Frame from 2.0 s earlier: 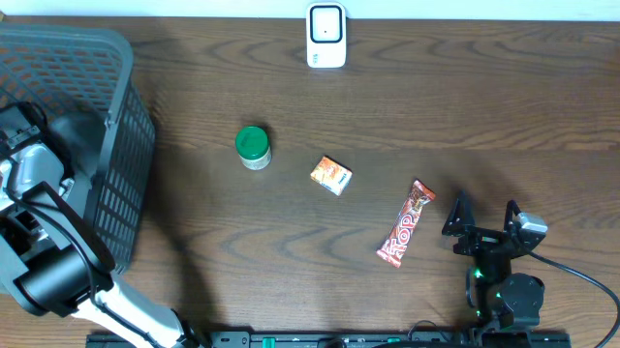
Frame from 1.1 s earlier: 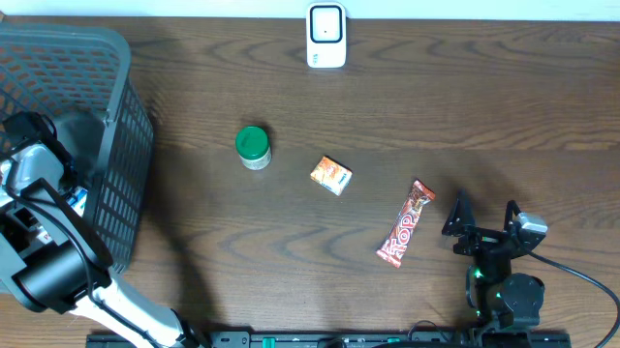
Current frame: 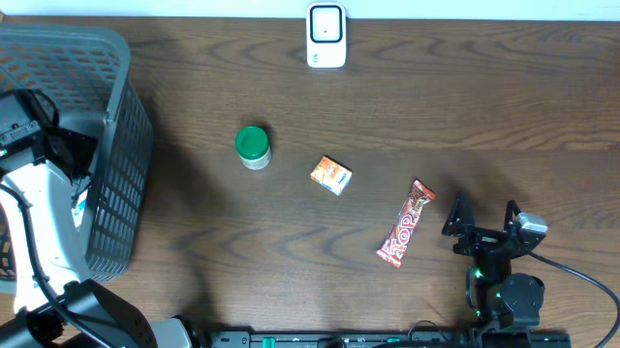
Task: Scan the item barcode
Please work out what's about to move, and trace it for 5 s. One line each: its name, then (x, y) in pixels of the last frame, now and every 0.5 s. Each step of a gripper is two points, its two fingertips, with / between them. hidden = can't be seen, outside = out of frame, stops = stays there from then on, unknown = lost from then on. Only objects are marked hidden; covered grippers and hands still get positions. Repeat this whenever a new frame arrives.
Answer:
white Panadol box: (68, 210) hidden hidden hidden hidden hidden hidden hidden (227, 130) (276, 150) (326, 170)
small orange box: (331, 175) (331, 175) (331, 175) (331, 175) (331, 175) (331, 175) (331, 175) (331, 175) (331, 175) (333, 168) (335, 162)
robot's left gripper: (68, 190)/(80, 153) (79, 242)/(64, 206) (79, 240)/(61, 207) (64, 242)/(44, 210) (71, 239)/(60, 221) (72, 234)/(65, 218) (19, 182)/(6, 161) (32, 143)/(17, 119) (214, 132)/(219, 109) (277, 193)/(289, 176) (322, 225)/(329, 208)

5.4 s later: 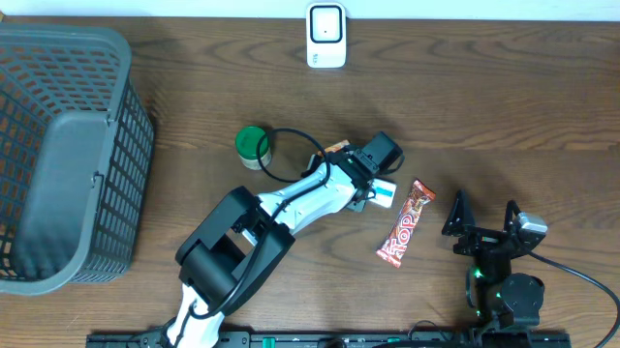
robot's left gripper: (352, 194)/(359, 174) (350, 204)/(368, 175) (255, 50)/(314, 32) (106, 50)/(180, 38) outside/(25, 170) outside outside outside outside/(29, 249) (35, 240)/(91, 214) (81, 236)/(137, 215)
robot's right gripper: (462, 191)/(506, 201) (462, 191)/(506, 201) (462, 191)/(506, 201) (462, 191)/(506, 201) (462, 191)/(506, 201) (462, 191)/(506, 201) (462, 191)/(506, 201) (462, 191)/(506, 201) (452, 193)/(498, 197) (446, 182)/(500, 175) (332, 158)/(381, 134)

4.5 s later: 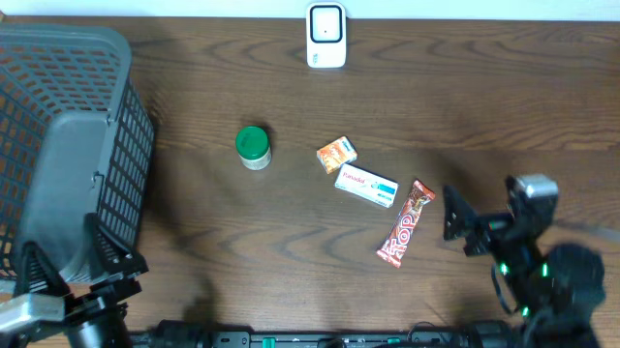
white Panadol box: (366, 186) (366, 186) (366, 186) (366, 186) (366, 186) (366, 186) (366, 186) (365, 188) (357, 199) (349, 202) (344, 213)
robot's left gripper: (35, 240)/(91, 214) (81, 236)/(137, 215) (149, 231)/(203, 234) (159, 245)/(211, 246) stops
robot's right gripper: (446, 182)/(500, 175) (332, 158)/(381, 134) (336, 163)/(384, 141) (357, 172)/(399, 145) (346, 190)/(375, 158) (352, 186)/(381, 156) (353, 189)/(378, 164) (356, 194)/(372, 179) (354, 203)/(363, 195) (345, 198)/(352, 193) (336, 201)/(345, 195)

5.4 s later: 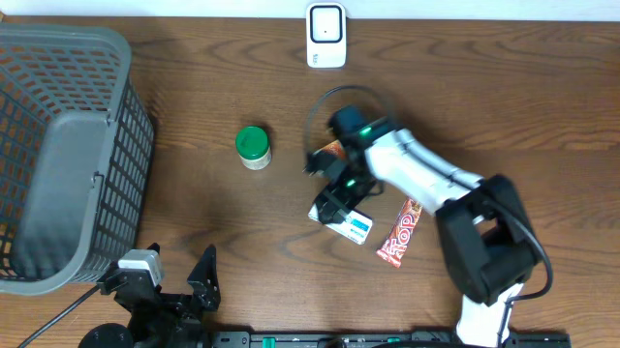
white Panadol box: (341, 221) (340, 223) (339, 224) (314, 234) (304, 228) (303, 226) (303, 226) (303, 226) (306, 230) (307, 234) (314, 214)
robot's right gripper: (321, 222)/(343, 198) (331, 226)/(351, 199) (330, 228)/(340, 214) (307, 243)/(318, 232) (305, 199)/(316, 197) (296, 212)/(327, 195) (287, 217)/(323, 194) (278, 234)/(310, 209) (294, 228)/(307, 218) (296, 238)/(308, 232) (303, 203)/(311, 206)

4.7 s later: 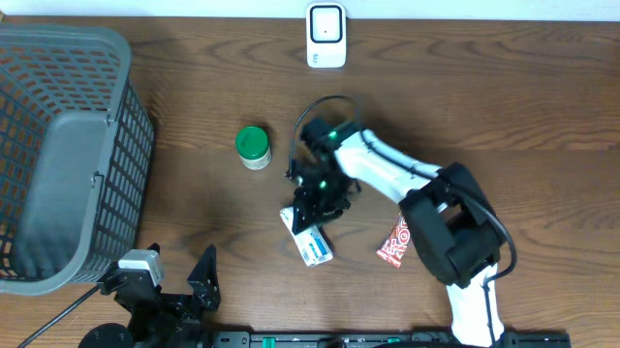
white Panadol box: (306, 235) (319, 200) (330, 177) (340, 147) (345, 85) (343, 42) (325, 21) (329, 14) (366, 46) (476, 115) (565, 169)
robot's right gripper: (297, 232)/(308, 230) (311, 189)/(317, 193) (322, 178)/(327, 179) (333, 139)/(344, 137) (335, 71)/(348, 67) (332, 21)/(345, 14) (316, 10)/outside (318, 13)/(324, 1) (362, 49)/(367, 37) (471, 116)/(484, 110) (548, 167)/(594, 177)

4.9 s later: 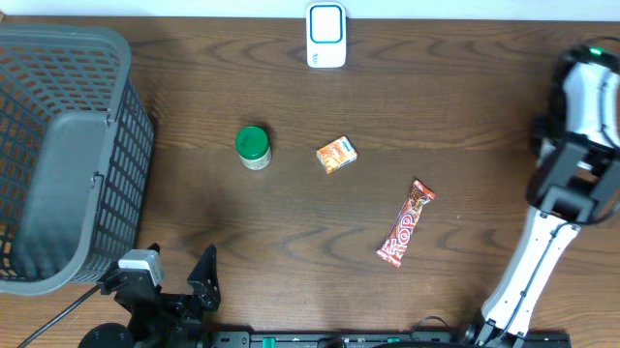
small orange box: (336, 155) (336, 155) (336, 155) (336, 155) (336, 155) (336, 155) (336, 155) (336, 155) (339, 153) (344, 151) (355, 149)
red TOP candy bar: (406, 222) (406, 222) (406, 222) (406, 222) (406, 222) (390, 207) (349, 169) (312, 156) (302, 156) (310, 154) (312, 170)
robot's right gripper: (542, 158)/(574, 162) (528, 109)/(575, 127) (386, 142)/(434, 143) (370, 215)/(407, 211) (389, 204)/(426, 207) (401, 197)/(408, 199) (350, 166)/(351, 166) (291, 128)/(291, 128) (306, 144)/(306, 143) (326, 142)/(324, 133) (343, 142)/(338, 123)

